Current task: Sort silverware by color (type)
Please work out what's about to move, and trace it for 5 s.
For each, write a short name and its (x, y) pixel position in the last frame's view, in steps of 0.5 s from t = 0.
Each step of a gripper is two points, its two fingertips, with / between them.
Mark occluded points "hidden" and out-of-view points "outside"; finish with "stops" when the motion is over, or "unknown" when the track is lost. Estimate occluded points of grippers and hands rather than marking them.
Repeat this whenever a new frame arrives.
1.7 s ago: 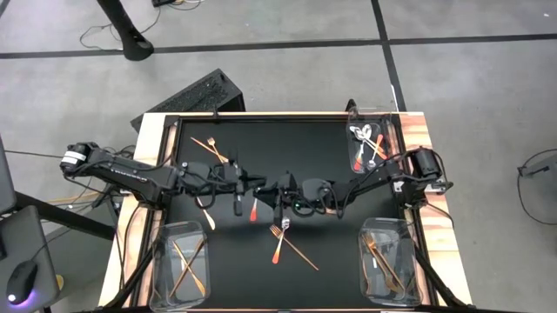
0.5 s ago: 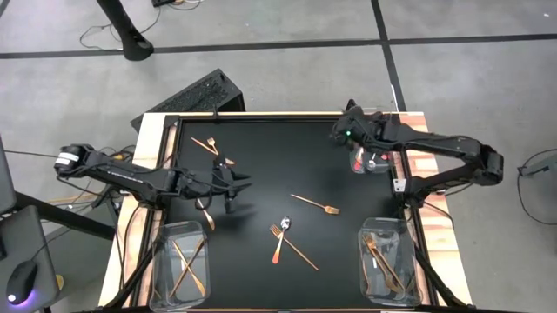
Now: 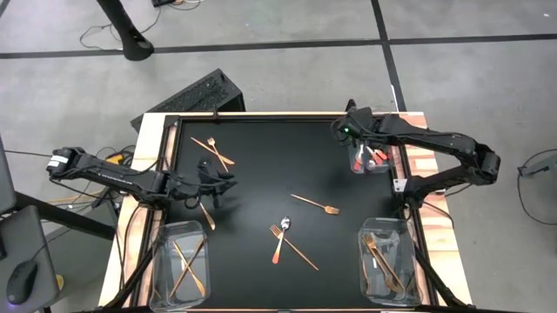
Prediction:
gold fork: (218, 155) (218, 155) (218, 155) (218, 155) (219, 154) (220, 154) (220, 155) (223, 155) (242, 156) (269, 176) (270, 173)
robot's left gripper: (235, 177)/(237, 182) (228, 158)/(232, 161) (218, 148)/(223, 148) (215, 148)/(220, 147) (214, 146)/(219, 145) (211, 146)/(216, 145) (213, 148)/(218, 147) (222, 148)/(223, 148) (246, 143)/(246, 143) (275, 184)/(275, 185) (277, 171)/(277, 171)
robot's right gripper: (356, 130)/(363, 128) (306, 148)/(314, 142) (298, 157)/(306, 150) (293, 165)/(300, 157) (293, 166)/(300, 158) (295, 167)/(301, 160) (294, 170)/(301, 163) (293, 174)/(300, 166) (300, 174)/(308, 167) (287, 184)/(291, 176) (284, 182)/(287, 175)

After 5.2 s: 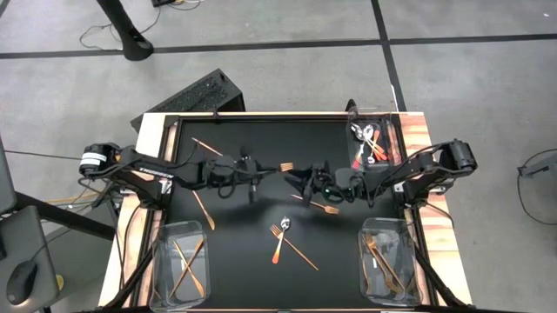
gold fork: (270, 171) (271, 174) hidden hidden hidden hidden (383, 264) stops
gold fork: (316, 204) (316, 204) (316, 204) (316, 204) (316, 204) (316, 204) (316, 204) (316, 204) (316, 204) (318, 203) (342, 219)
robot's left gripper: (276, 170)/(276, 170) (274, 172)/(274, 173) (270, 175)/(270, 178) (268, 181)/(269, 186) (267, 182)/(268, 187) (267, 182)/(267, 187) (269, 181)/(269, 186) (264, 183)/(265, 188) (263, 184)/(263, 189) (261, 187)/(262, 192) (258, 189)/(259, 194)
robot's right gripper: (285, 178)/(288, 171) (282, 170)/(285, 166) (287, 179)/(287, 179) (338, 185)/(338, 185) (382, 217)/(382, 217) (387, 249)/(389, 246) (337, 219)/(339, 212) (318, 212)/(320, 205) (316, 209)/(318, 202) (320, 208)/(320, 207) (331, 200)/(332, 199)

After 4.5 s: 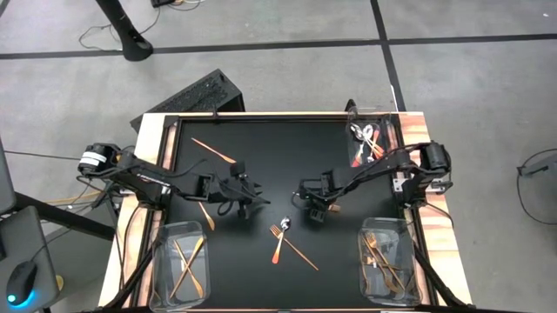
gold fork: (318, 203) (342, 219) (366, 235) (390, 250) (392, 253) (394, 255) hidden (395, 258) stops
robot's left gripper: (261, 187)/(262, 192) (258, 189)/(259, 194) (258, 194)/(259, 199) (254, 200)/(256, 205) (259, 200)/(261, 205) (257, 205)/(259, 210) (257, 205)/(259, 210) (256, 199)/(259, 204) (247, 205)/(249, 209) stops
robot's right gripper: (320, 208)/(320, 207) (331, 200)/(332, 199) (376, 216)/(376, 216) (401, 260)/(402, 259) (389, 261)/(397, 253) (373, 278)/(376, 271) (382, 241)/(386, 236) (325, 229)/(328, 224) (296, 229)/(299, 221) (287, 227)/(288, 218) (279, 227)/(279, 219)

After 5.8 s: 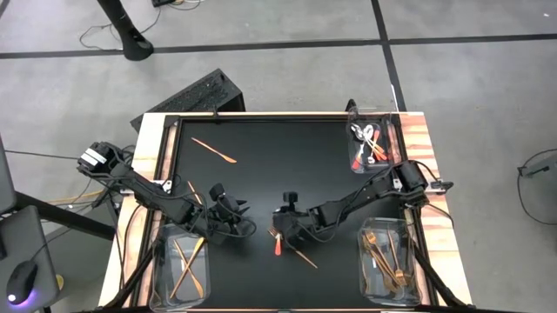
silver spoon with red handle: (278, 232) (278, 232) (278, 232) (278, 231) (279, 227) (283, 215) hidden hidden hidden hidden hidden
gold fork: (292, 247) (291, 247) (291, 246) (291, 246) (298, 235) (329, 190) (332, 185) (336, 180) stops
robot's left gripper: (247, 203)/(249, 207) (246, 202)/(248, 206) (246, 201)/(248, 205) (245, 202)/(248, 207) (245, 202)/(247, 206) (246, 198)/(249, 202) (258, 199)/(261, 205) (268, 212)/(269, 221) (271, 229)/(271, 229) (273, 227)/(273, 227) (272, 204)/(273, 211)
robot's right gripper: (273, 219)/(273, 214) (278, 219)/(280, 215) (279, 229)/(282, 225) (275, 226)/(281, 221) (273, 226)/(277, 221) (271, 208)/(271, 208) (271, 208)/(271, 208) (278, 224)/(278, 224) (280, 231)/(280, 229) (281, 227)/(281, 225) (306, 185)/(306, 184)

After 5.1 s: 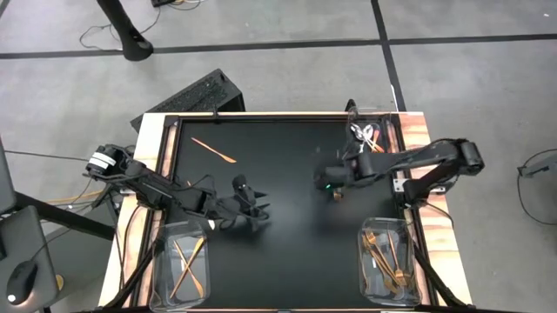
gold fork: (338, 177) (338, 177) (338, 177) (338, 177) (336, 177) (315, 187) (293, 197) (285, 203) (283, 199) (275, 198) (264, 200)
robot's left gripper: (268, 198)/(270, 206) (265, 203)/(267, 211) (262, 204)/(265, 212) (262, 202)/(265, 210) (261, 202)/(264, 210) (261, 202)/(263, 210) (266, 196)/(269, 204) (273, 190)/(276, 199) (274, 194)/(277, 204) (278, 190)/(280, 197) (266, 203)/(266, 203)
robot's right gripper: (325, 164)/(325, 164) (367, 127)/(369, 126) (351, 139)/(359, 134) (338, 175)/(344, 171) (335, 187)/(342, 182) (333, 192)/(333, 191) (296, 202)/(296, 201) (280, 206)/(280, 206) (278, 197)/(278, 196) (278, 201)/(278, 201) (280, 203)/(282, 198)

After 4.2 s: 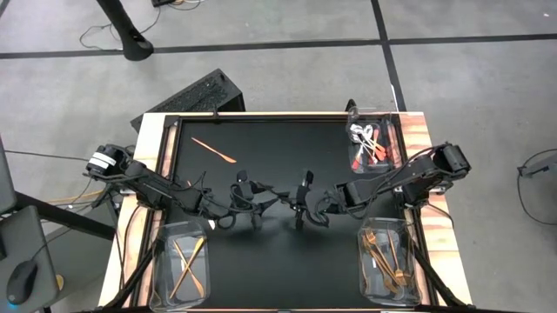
gold fork: (282, 197) (271, 198) (261, 200) (261, 203) (269, 206) (278, 208) (303, 210) (363, 231) (382, 253) (380, 259) (381, 260)
robot's left gripper: (274, 189)/(278, 200) (279, 194)/(280, 196) (259, 200)/(260, 201) (280, 208)/(280, 209) (282, 210)/(282, 211) (282, 211)/(282, 211) (278, 191)/(280, 198) (272, 172)/(276, 180) (271, 162)/(276, 168) (271, 164)/(276, 170) (250, 160)/(255, 167)
robot's right gripper: (278, 198)/(278, 198) (278, 201)/(278, 201) (283, 200)/(285, 194) (287, 220)/(288, 214) (282, 217)/(284, 211) (279, 215)/(280, 209) (309, 221)/(310, 220) (377, 254)/(378, 254) (399, 270)/(401, 269) (390, 260)/(398, 255) (340, 218)/(348, 210)

